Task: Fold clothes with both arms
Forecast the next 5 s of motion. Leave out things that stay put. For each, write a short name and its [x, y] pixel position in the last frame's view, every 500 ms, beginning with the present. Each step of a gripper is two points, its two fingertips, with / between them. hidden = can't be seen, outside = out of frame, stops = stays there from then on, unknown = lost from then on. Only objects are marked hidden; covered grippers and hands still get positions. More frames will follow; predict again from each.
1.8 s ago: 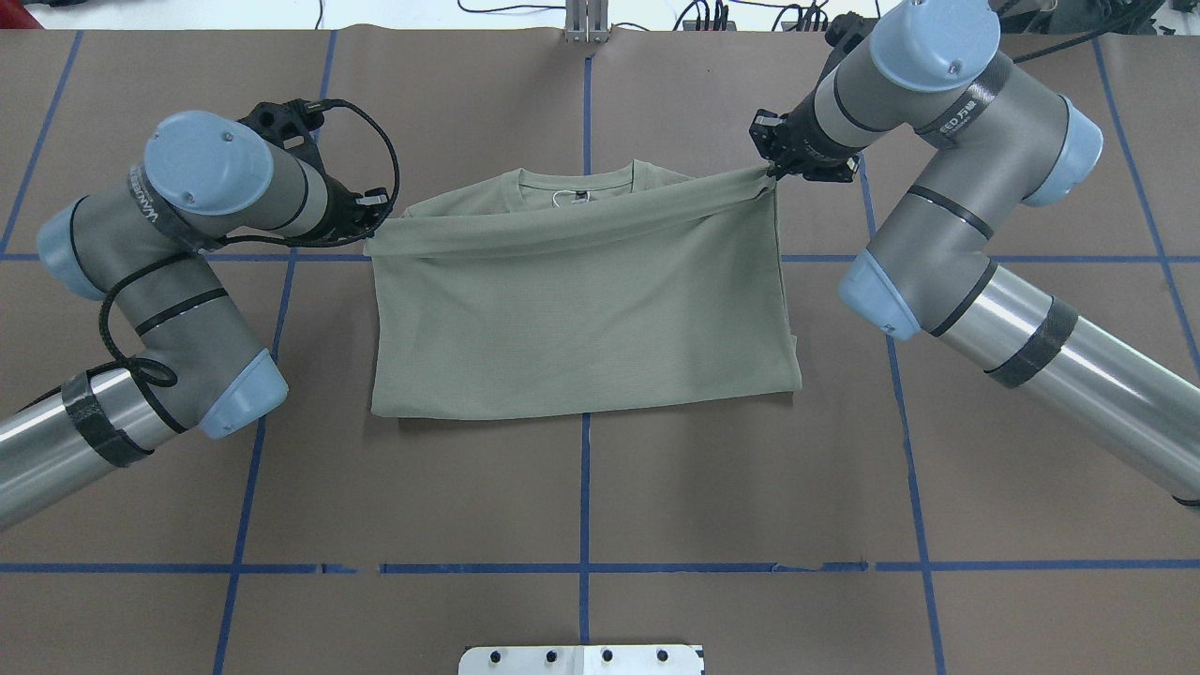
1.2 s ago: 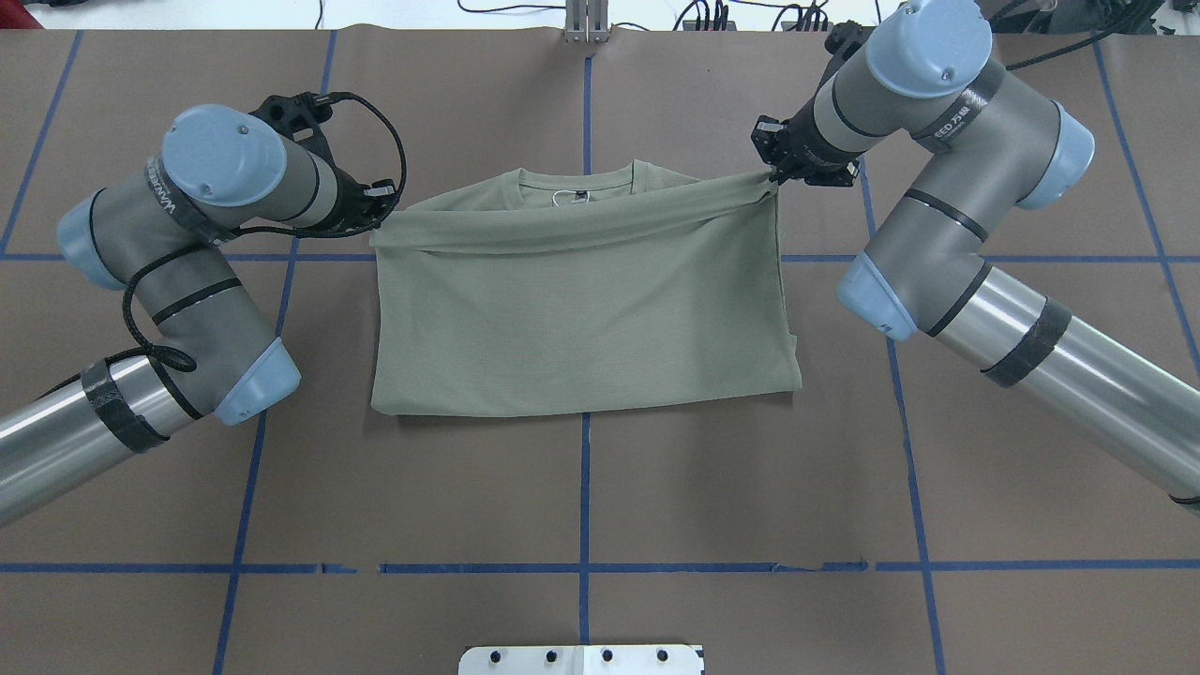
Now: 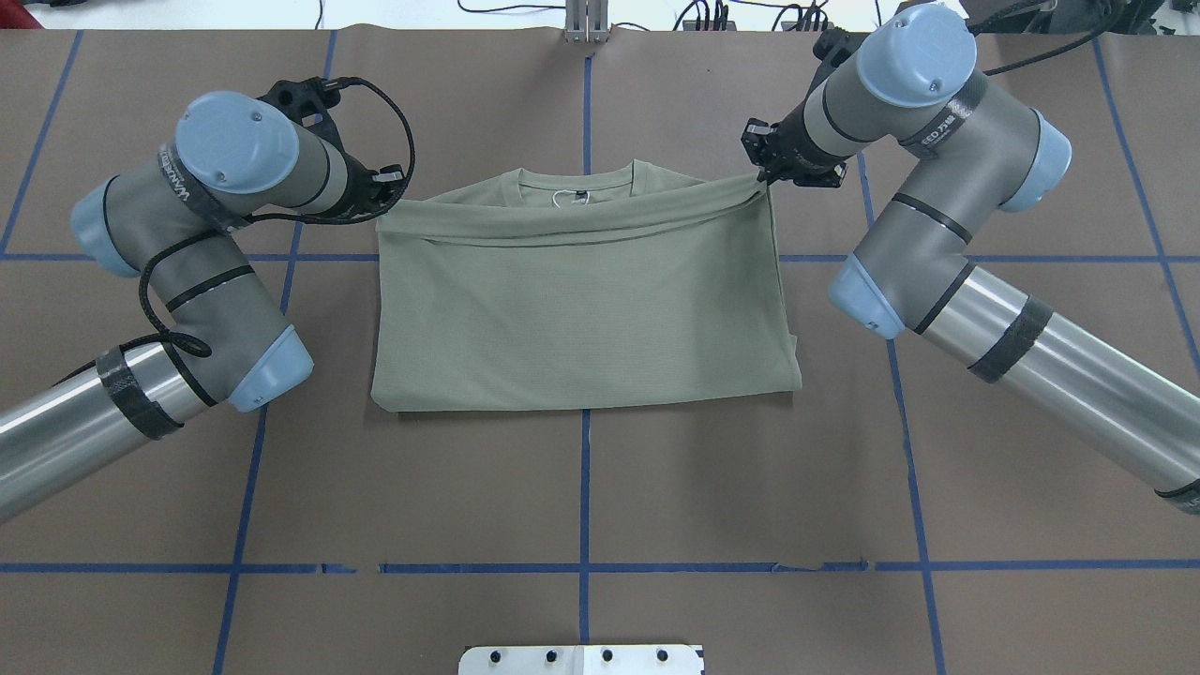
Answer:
olive green shirt: [585, 292] [585, 292] [585, 292] [585, 292] [585, 292] [598, 302] [620, 319] [642, 335] [734, 432] [774, 478] [780, 486]
robot's left gripper: [381, 207]/[382, 206] [369, 210]/[395, 201] [348, 213]/[412, 191] [349, 210]/[413, 188] [350, 210]/[414, 188] [350, 210]/[414, 188] [350, 211]/[414, 188] [351, 209]/[416, 186] [346, 209]/[411, 185] [342, 210]/[407, 187] [386, 261]/[451, 239]
robot's right gripper: [763, 177]/[765, 178] [742, 178]/[772, 191] [733, 227]/[794, 249] [759, 327]/[821, 344] [756, 360]/[817, 373] [762, 372]/[796, 380] [781, 379]/[784, 380] [835, 432]/[838, 433] [916, 606]/[919, 606] outside [879, 636]/[956, 642]

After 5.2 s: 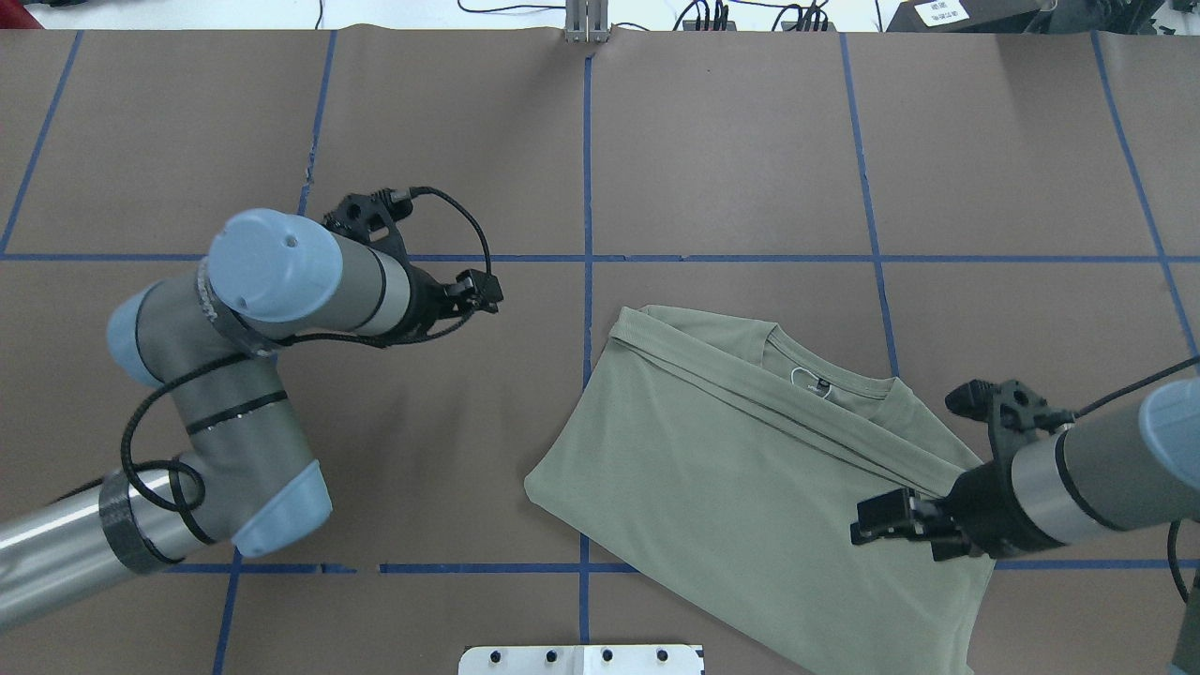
olive green shirt: [780, 486] [780, 486] [780, 486] [780, 486] [781, 486] [781, 485] [744, 462] [676, 423] [624, 371] [602, 325] [598, 307]
robot's left gripper: [429, 331]/[493, 305] [500, 451]/[560, 410] [514, 500]/[573, 457] [521, 506]/[567, 472] [546, 493]/[554, 487] [543, 473]/[545, 471] [511, 396]/[514, 394] [464, 303]/[467, 302] [444, 208]/[446, 207] [494, 134]/[496, 133] [508, 98]/[517, 95]
robot's right gripper: [856, 539]/[931, 553] [848, 429]/[919, 453] [846, 421]/[916, 445] [846, 421]/[916, 445] [848, 420]/[918, 444] [849, 419]/[919, 443] [853, 412]/[922, 437] [847, 403]/[917, 428] [832, 394]/[901, 420] stops

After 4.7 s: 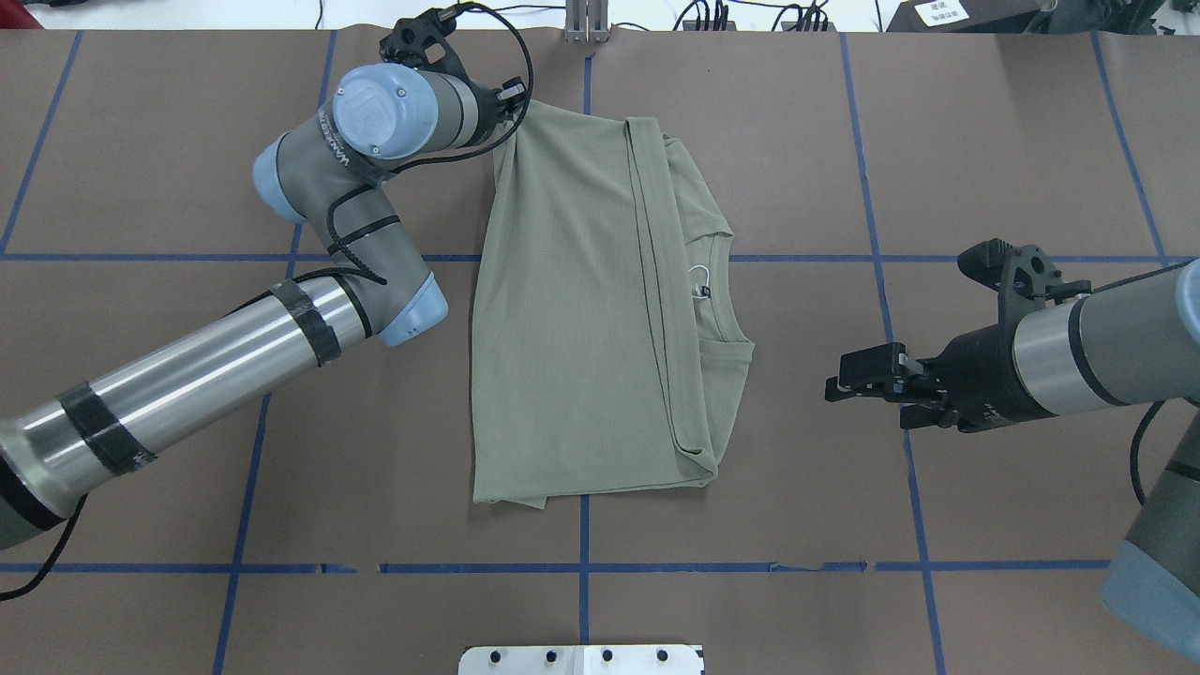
robot's left gripper: [504, 114]/[506, 112] [498, 99]/[527, 89] [471, 93]/[530, 73] [420, 142]/[478, 124] [356, 168]/[420, 157] [340, 184]/[404, 174] [340, 187]/[405, 177] [341, 188]/[406, 178] [342, 189]/[407, 179] [344, 188]/[408, 178] [351, 184]/[416, 174]
robot's right gripper: [828, 392]/[897, 417] [830, 389]/[899, 414] [831, 387]/[899, 411] [772, 365]/[842, 378] [674, 352]/[747, 349] [630, 398]/[700, 386] [645, 424]/[713, 404] [655, 440]/[722, 418] [662, 441]/[729, 418] [687, 437]/[753, 415] [760, 430]/[828, 406]

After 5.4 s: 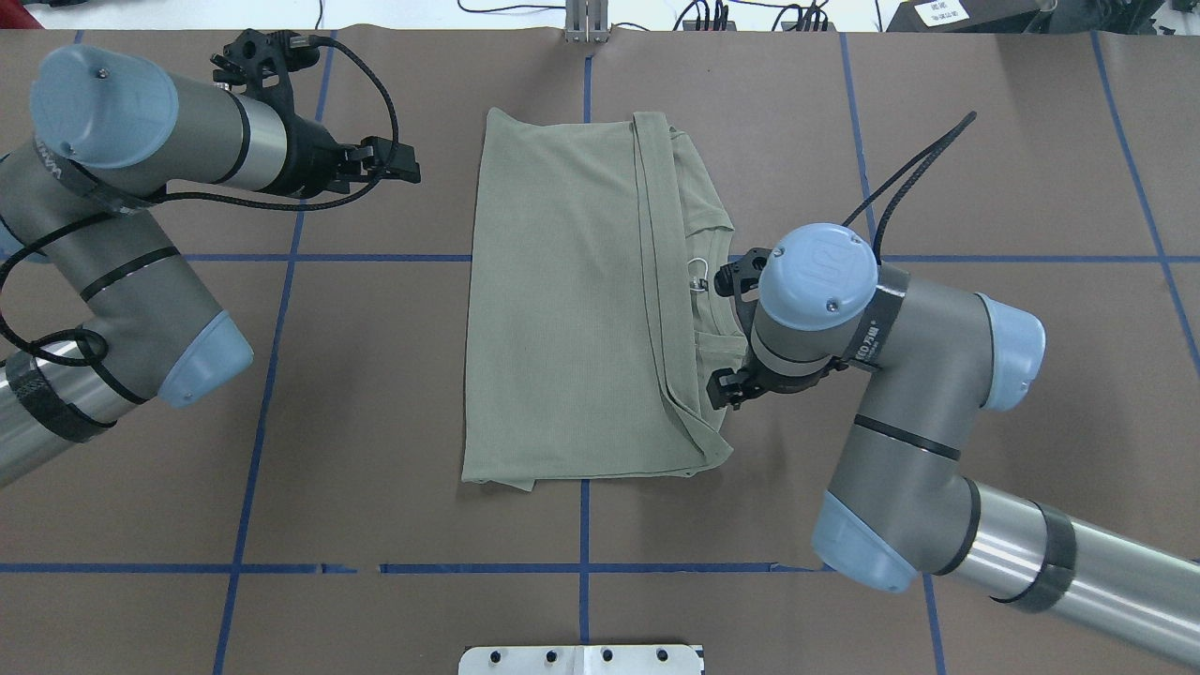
robot's right gripper: [735, 402]/[804, 379] [667, 375]/[730, 354] [656, 389]/[705, 372] [661, 397]/[688, 386] [670, 394]/[679, 391] [674, 394]/[677, 392] [703, 393]/[704, 393] [737, 391]/[738, 391] [746, 392]/[757, 389] [695, 353]/[760, 334] [666, 286]/[731, 270]

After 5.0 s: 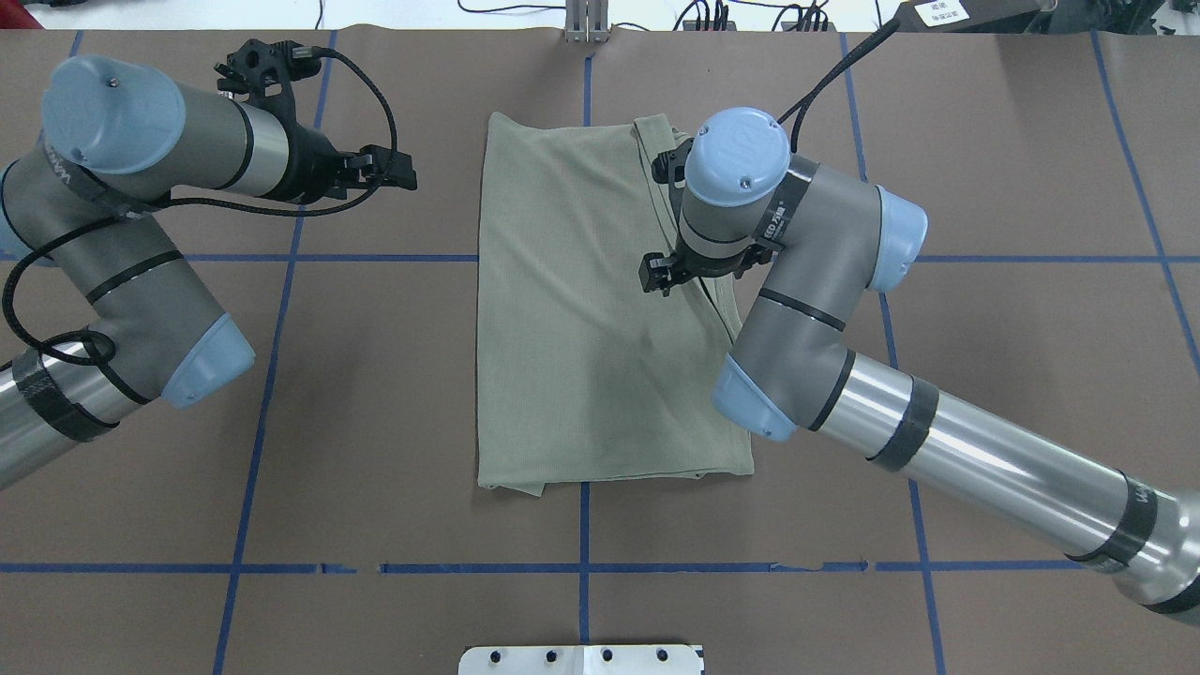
robot's left gripper: [349, 189]/[413, 181] [348, 191]/[412, 182] [348, 191]/[411, 183] [349, 191]/[413, 183] [352, 190]/[415, 181] [353, 189]/[417, 181] [362, 187]/[425, 179] [367, 178]/[430, 171] stops
robot's right gripper: [666, 291]/[732, 275] [662, 262]/[724, 246] [667, 258]/[727, 243] [683, 250]/[744, 234] [699, 242]/[760, 228] [729, 234]/[790, 218] [692, 210]/[753, 195] [662, 248]/[722, 231] [669, 258]/[728, 240] [684, 250]/[743, 232] [726, 235]/[784, 215]

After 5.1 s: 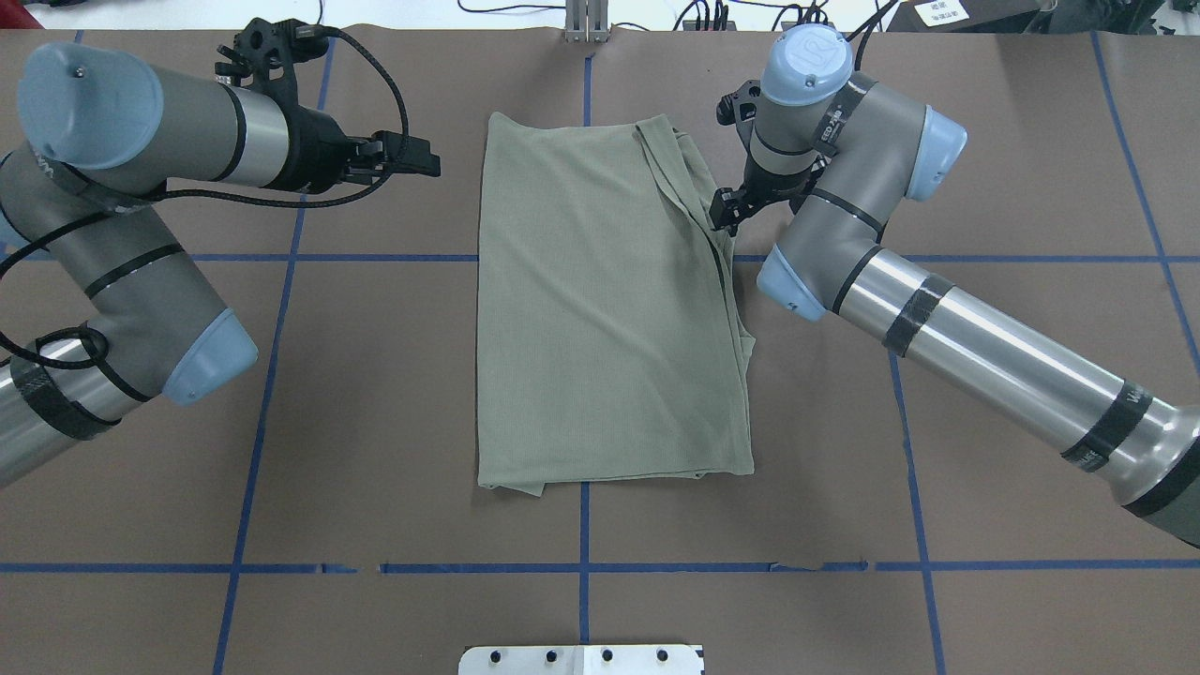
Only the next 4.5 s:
robot's right gripper: [731, 231]/[789, 211] [700, 200]/[759, 180] [661, 205]/[719, 184] [665, 209]/[699, 197] [667, 202]/[680, 197] [667, 197]/[672, 195] [682, 178]/[683, 177] [722, 165]/[723, 164] [702, 160]/[745, 143] [701, 167]/[761, 146]

